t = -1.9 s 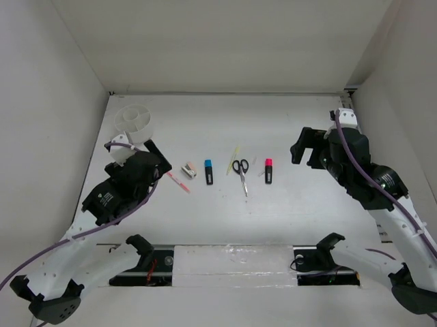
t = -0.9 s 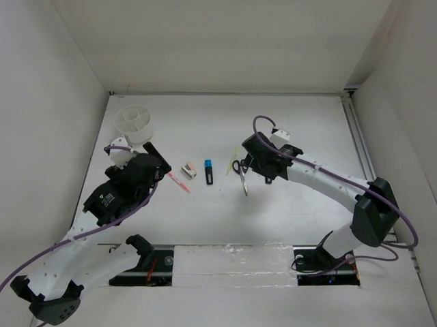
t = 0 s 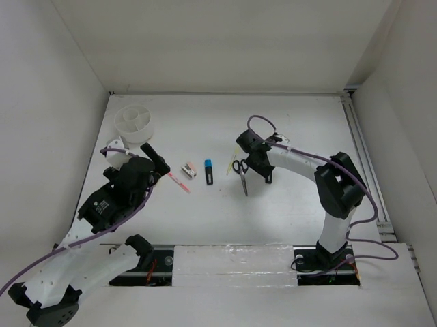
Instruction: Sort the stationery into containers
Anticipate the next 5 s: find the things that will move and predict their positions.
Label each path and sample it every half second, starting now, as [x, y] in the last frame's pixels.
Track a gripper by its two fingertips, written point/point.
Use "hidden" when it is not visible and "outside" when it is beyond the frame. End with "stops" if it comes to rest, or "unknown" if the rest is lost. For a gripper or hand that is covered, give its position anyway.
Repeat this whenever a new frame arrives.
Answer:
clear pen cap: hidden hidden hidden hidden hidden hidden [251, 154] [250, 154] [254, 151] [256, 149] [256, 145]
robot's left gripper: [137, 173]/[162, 158] [137, 173]/[162, 158] [138, 173]/[163, 158] [136, 173]/[161, 158] [155, 175]/[180, 161] [173, 188]/[190, 168] [172, 191]/[185, 174] [173, 191]/[181, 181] [176, 187]/[181, 181] [181, 186]/[182, 184] [185, 185]/[186, 184]
robot's right gripper: [254, 165]/[265, 173] [257, 171]/[266, 179] [260, 171]/[267, 177] [265, 174]/[265, 174] [257, 163]/[257, 163] [246, 148]/[246, 148] [252, 153]/[252, 153] [251, 154]/[251, 154] [254, 152]/[254, 152] [257, 148]/[257, 148] [257, 144]/[257, 144]

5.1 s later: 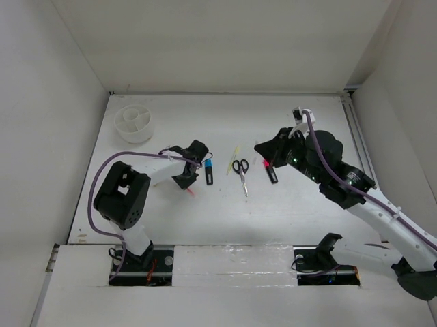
thin pink pen: [184, 185] [200, 174] [220, 176] [223, 180] [222, 179] [220, 176] stops
clear pen cap: [256, 144] [261, 132] [243, 138] [238, 137] [236, 139] [232, 143] [230, 144] [230, 144] [231, 143] [230, 143] [228, 145]
robot's left gripper: [185, 186]/[186, 186] [198, 176]/[199, 175] [218, 181]/[219, 181] [221, 186]/[222, 186] [220, 184]/[221, 185] [219, 182]/[219, 183] stops
robot's right gripper: [257, 145]/[257, 145] [260, 132]/[260, 132] [242, 138]/[242, 138] [239, 138]/[239, 138] [237, 139]/[237, 139] [232, 143]/[232, 143] [230, 145]/[230, 145] [230, 145]/[230, 145] [231, 143]/[231, 143] [230, 144]/[230, 144] [227, 146]/[227, 146]

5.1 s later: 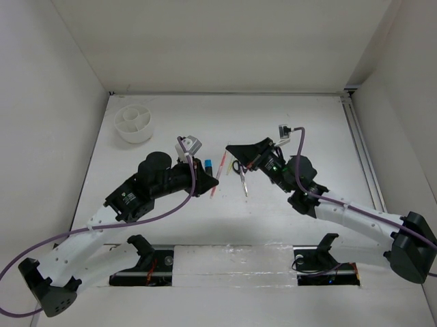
thin pink pen: [218, 175] [216, 176] [215, 177] [213, 176] [209, 178] [208, 173] [202, 156] [182, 127] [141, 92] hidden hidden
clear pen cap: [227, 146] [223, 150] [221, 153] [219, 151] [213, 155] [212, 150] [203, 134] [176, 110] [138, 81] hidden hidden
robot's left gripper: [217, 180]/[218, 180] [216, 181]/[217, 181] [215, 181]/[216, 182] [213, 179]/[214, 180] [208, 181]/[209, 182] [207, 180]/[208, 180] [208, 166]/[209, 167] [184, 134]/[185, 133] [145, 103]/[146, 102] [133, 95]/[134, 95] [150, 106]/[152, 106]
robot's right gripper: [227, 147]/[227, 147] [222, 151]/[222, 151] [220, 154]/[220, 154] [218, 153]/[218, 153] [212, 156]/[212, 156] [208, 160]/[210, 160] [208, 170]/[215, 167] [248, 158]/[254, 149] [246, 171]/[254, 163] [245, 175]/[253, 167] [242, 177]/[251, 169]

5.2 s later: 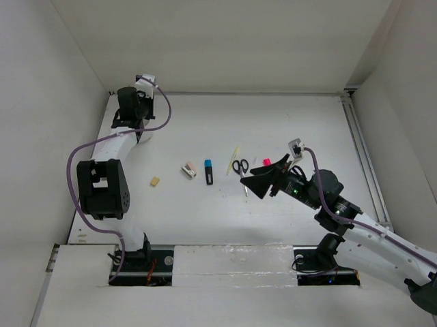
thin pink pen: hidden hidden hidden hidden [142, 117] [143, 118] [143, 120] [144, 124] [142, 126] hidden [141, 126]
clear pen cap: hidden hidden hidden hidden [151, 107] [153, 108] [152, 110] [152, 115] [151, 117] hidden [150, 118]
robot's left gripper: [151, 105]/[152, 105] [145, 110]/[146, 110] [143, 115]/[145, 116] [140, 117]/[142, 117] [139, 118]/[145, 119] [140, 118]/[142, 118] [140, 122]/[143, 122] [139, 124]/[142, 124] [129, 99]/[154, 100] [129, 106]/[153, 98] [189, 125]/[211, 121]
robot's right gripper: [241, 179]/[249, 171] [240, 180]/[249, 171] [240, 181]/[248, 172] [241, 180]/[249, 171] [241, 180]/[249, 171] [241, 180]/[249, 171] [241, 180]/[249, 171] [243, 179]/[251, 170] [234, 171]/[249, 166] [242, 157]/[262, 160] [258, 154]/[274, 160]

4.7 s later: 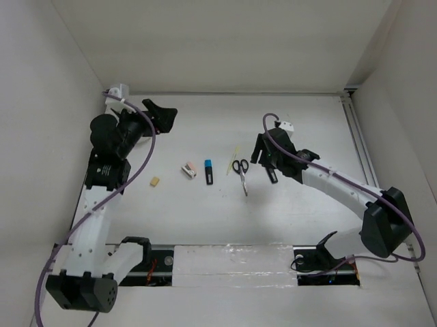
thin yellow pen: [232, 161] [232, 161] [232, 161] [232, 161] [232, 161] [232, 161] [232, 160] [231, 159] [228, 155] [210, 144] [200, 143]
robot's left gripper: [154, 112]/[176, 109] [204, 139]/[226, 137] [212, 152]/[233, 155] [217, 159]/[232, 164] [221, 162]/[233, 167] [221, 166]/[232, 170] [224, 162]/[233, 166] [229, 162]/[231, 163] [228, 161]/[229, 161] [211, 136]/[213, 136] [198, 154]/[200, 154]
robot's right gripper: [253, 156]/[269, 160] [263, 147]/[281, 154] [260, 150]/[278, 156] [258, 151]/[276, 156] [255, 152]/[273, 157] [255, 153]/[273, 157] [254, 153]/[272, 158] [254, 153]/[272, 158] [252, 153]/[269, 158] [248, 152]/[263, 158] [248, 157]/[261, 163]

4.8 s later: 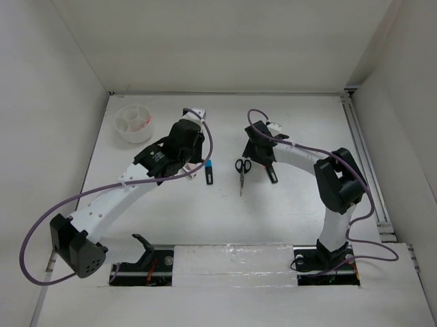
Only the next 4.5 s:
thin yellow pen: [199, 141] [202, 146] [203, 148] [203, 148] [216, 161] [230, 171] [234, 168] [236, 163] stops
robot's left gripper: [199, 150]/[200, 150] [202, 153]/[203, 154] [203, 154]/[205, 154] [203, 154]/[205, 155] [212, 164]/[213, 164] [229, 177]/[230, 178] [233, 173]/[234, 174] [235, 167]/[236, 168] stops
robot's right gripper: [248, 156]/[262, 162] [249, 158]/[260, 162] [250, 158]/[259, 162] [257, 161]/[257, 161] [258, 149]/[258, 149] [245, 128]/[245, 128] [252, 126]/[252, 126] [251, 131]/[251, 131] [253, 127]/[253, 127] [249, 130]/[249, 130]

